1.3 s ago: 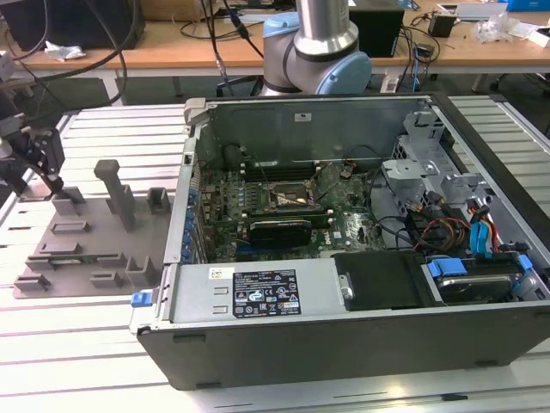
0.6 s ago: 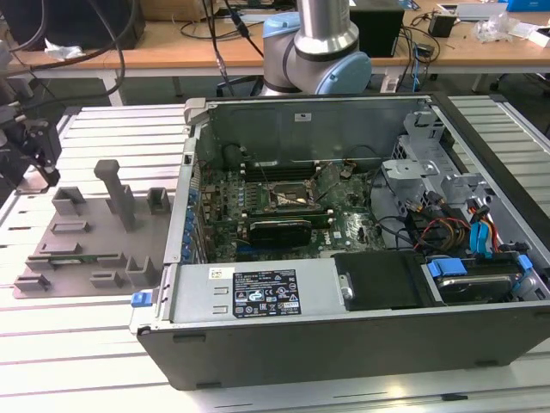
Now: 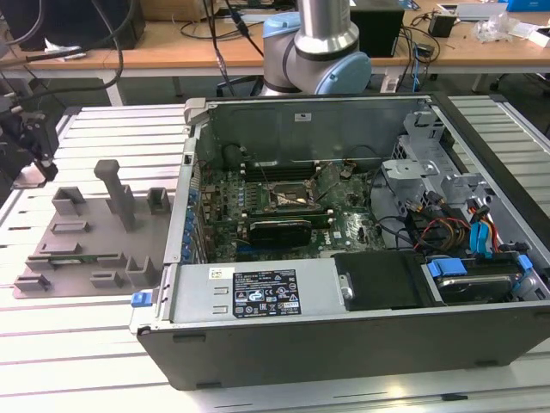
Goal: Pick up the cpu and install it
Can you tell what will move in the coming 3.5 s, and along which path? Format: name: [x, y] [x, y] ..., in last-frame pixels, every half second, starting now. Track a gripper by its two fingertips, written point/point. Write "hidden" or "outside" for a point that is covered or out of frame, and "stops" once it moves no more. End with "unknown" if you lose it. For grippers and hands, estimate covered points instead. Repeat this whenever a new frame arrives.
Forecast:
silver square CPU: [30, 177] [25, 170] [20, 162] [15, 154] [10, 144] [6, 134] [6, 130] [7, 128]
gripper: [49, 174]/[18, 176] [46, 167]/[14, 169] [41, 158]/[9, 160] [37, 148]/[4, 151] [33, 139]/outside [29, 130]/outside [27, 126]/outside [31, 126]/outside

